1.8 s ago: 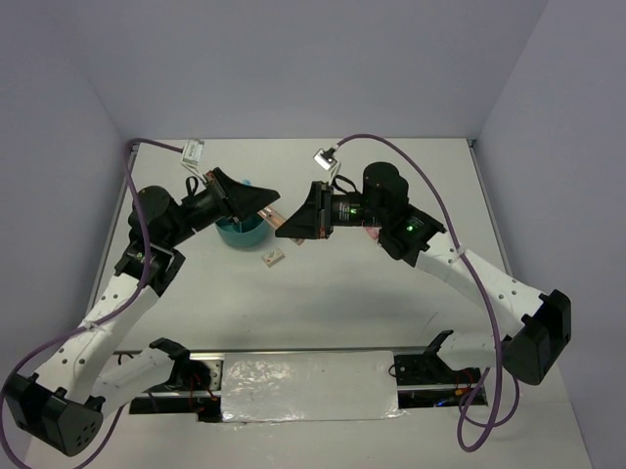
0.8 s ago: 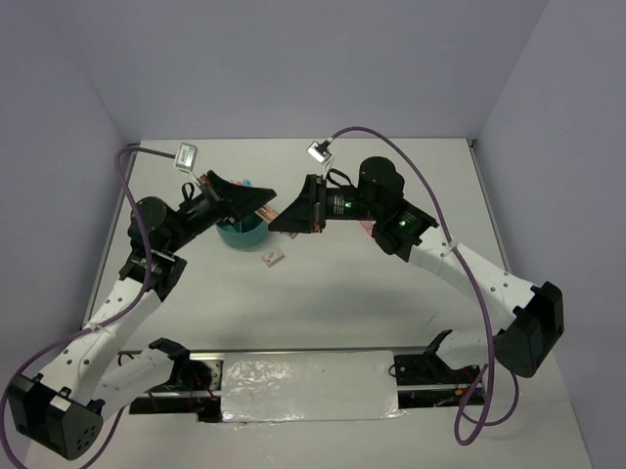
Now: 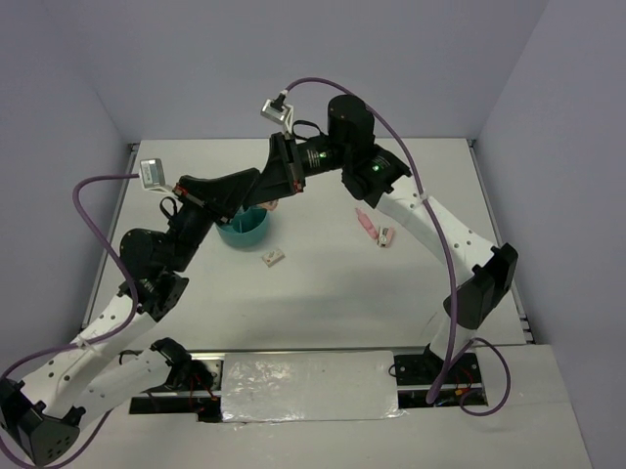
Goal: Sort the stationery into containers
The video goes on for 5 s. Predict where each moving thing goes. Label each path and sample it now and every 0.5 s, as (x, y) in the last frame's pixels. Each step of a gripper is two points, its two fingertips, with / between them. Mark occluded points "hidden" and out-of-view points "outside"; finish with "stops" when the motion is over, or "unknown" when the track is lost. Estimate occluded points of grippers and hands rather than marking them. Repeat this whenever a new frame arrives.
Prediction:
orange correction tape pen: (258, 198) (264, 210) (225, 198) (202, 189) (213, 189) hidden hidden hidden hidden hidden hidden
pink correction tape pen: (367, 224) (367, 224) (367, 224) (367, 224) (367, 224) (367, 224) (367, 224) (346, 219) (324, 214) (302, 209) (280, 205)
robot's left gripper: (265, 174)/(265, 174) (267, 185)/(270, 185) (216, 174)/(220, 172) (202, 174)/(206, 172) (212, 175)/(216, 174) (211, 187)/(219, 184) (183, 191)/(206, 177) (166, 219)/(193, 198) (173, 233)/(202, 215) (215, 211)/(238, 196) (264, 187)/(278, 177)
robot's right gripper: (242, 201)/(242, 201) (256, 209)/(261, 206) (317, 201)/(332, 199) (339, 232)/(355, 223) (345, 238)/(362, 228) (344, 232)/(360, 223) (341, 223)/(361, 216) (358, 218)/(379, 215) (355, 229)/(370, 225) (324, 227)/(331, 225) (276, 208)/(282, 206)

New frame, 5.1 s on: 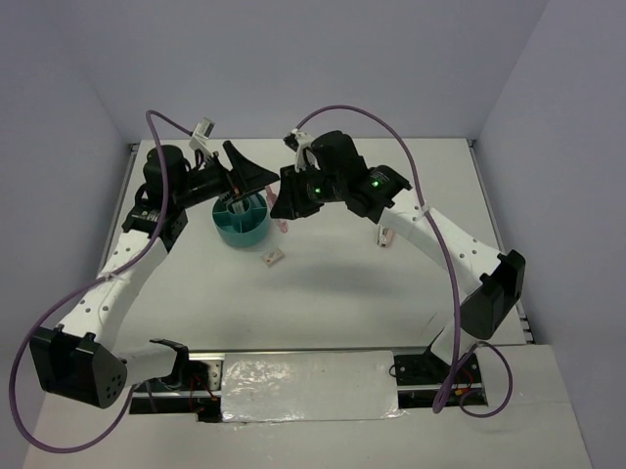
pink correction tape pen: (277, 210) (276, 215) (275, 220) (268, 208) (270, 209) (272, 208) (273, 206) (275, 214) (277, 223) (277, 216) (276, 212)
robot's left gripper: (265, 185)/(278, 176) (274, 192)/(276, 191) (270, 199)/(271, 198) (266, 183)/(267, 182) (272, 192)/(272, 191) (281, 198)/(281, 198) (270, 190)/(282, 183) (255, 192)/(272, 182) (275, 191)/(273, 182) (274, 196)/(265, 188) (270, 189)/(268, 187)
robot's right gripper: (273, 213)/(280, 210) (272, 216)/(279, 213) (271, 228)/(278, 225) (283, 225)/(302, 223) (266, 217)/(277, 222) (264, 217)/(269, 220) (263, 218)/(264, 219) (267, 225)/(268, 224) (279, 248)/(278, 246) (279, 238)/(278, 235) (276, 231)/(276, 228)

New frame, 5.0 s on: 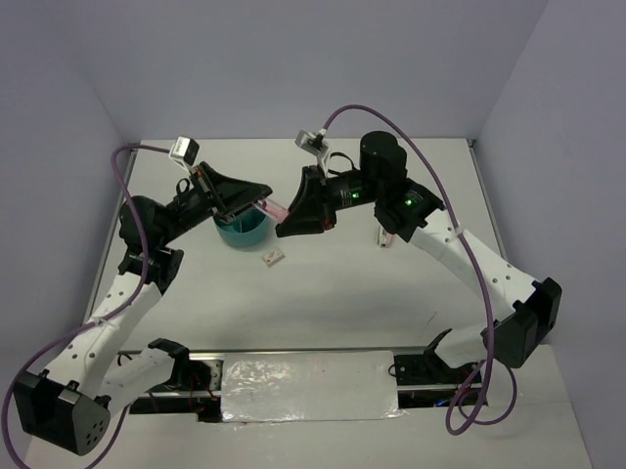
pink correction tape pen: (276, 212) (277, 209) (272, 205) hidden hidden (236, 183) (219, 186) (212, 190) (216, 196) (220, 204) (223, 209)
robot's left gripper: (270, 188)/(268, 187) (270, 184)/(270, 183) (268, 182)/(267, 181) (259, 161)/(258, 160) (262, 180)/(263, 178) (237, 174)/(239, 172) (197, 171)/(201, 169) (209, 185)/(213, 184) (216, 194)/(221, 193) (190, 187)/(216, 177) (179, 227)/(205, 208)
robot's right gripper: (276, 230)/(276, 228) (275, 227)/(275, 225) (271, 222)/(273, 221) (242, 185)/(243, 185) (254, 202)/(255, 201) (272, 202)/(280, 201) (309, 212)/(323, 208) (330, 235)/(344, 225) (332, 238)/(346, 228) (302, 253)/(321, 241) (269, 259)/(289, 246)

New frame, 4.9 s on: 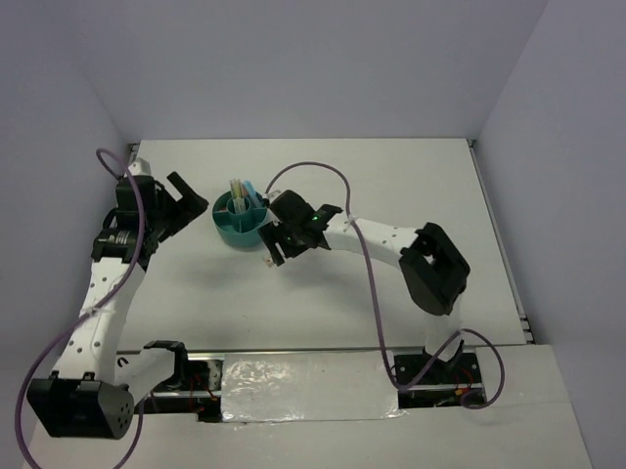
small white staple box: (273, 257) hidden (267, 262) (258, 254) hidden hidden (227, 235) (213, 223) (220, 216) (227, 225) (230, 230)
robot's left gripper: (179, 220)/(205, 201) (176, 227)/(204, 209) (206, 228)/(230, 212) (243, 243)/(256, 229) (247, 248)/(256, 238) (253, 240)/(255, 238) (221, 230)/(223, 227) (208, 221)/(210, 218) (214, 216)/(219, 210) (212, 223)/(227, 203) (222, 216)/(245, 201)
robot's right gripper: (275, 261)/(295, 248) (260, 263)/(278, 252) (271, 273)/(284, 264) (253, 251)/(264, 239) (248, 247)/(258, 234) (245, 247)/(256, 233) (275, 221)/(304, 205) (322, 223)/(354, 211) (330, 227)/(363, 215) (342, 220)/(375, 218) (366, 238)/(395, 243)

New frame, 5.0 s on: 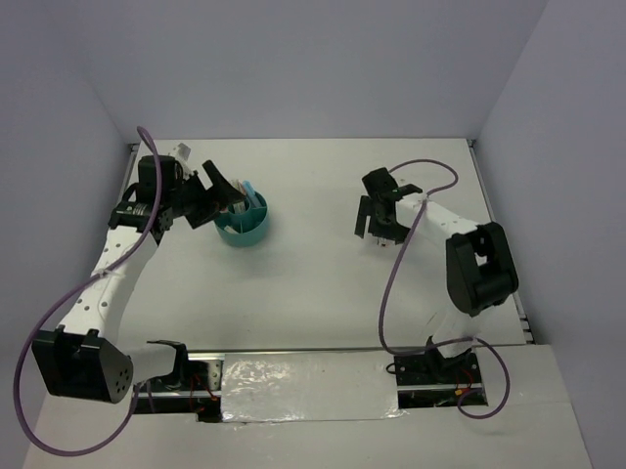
pink and white mini stapler: (385, 236) (379, 237) (332, 239) (303, 237) (298, 231) (294, 218) hidden hidden (253, 224) stops
robot's left gripper: (220, 213)/(243, 197) (227, 228)/(250, 215) (243, 222)/(264, 209) (281, 222)/(302, 208) (296, 226)/(306, 221) (291, 214)/(300, 212) (264, 210)/(273, 213) (256, 205)/(265, 209) (245, 201)/(267, 212) (221, 187)/(256, 191) (156, 230)/(193, 214)
robot's right gripper: (365, 237)/(395, 242) (374, 242)/(388, 244) (356, 247)/(366, 246) (301, 254)/(309, 248) (299, 242)/(306, 236) (297, 242)/(319, 225) (338, 240)/(363, 227) (346, 258)/(370, 244) (345, 258)/(369, 244) (364, 220)/(396, 210) (437, 215)/(479, 216)

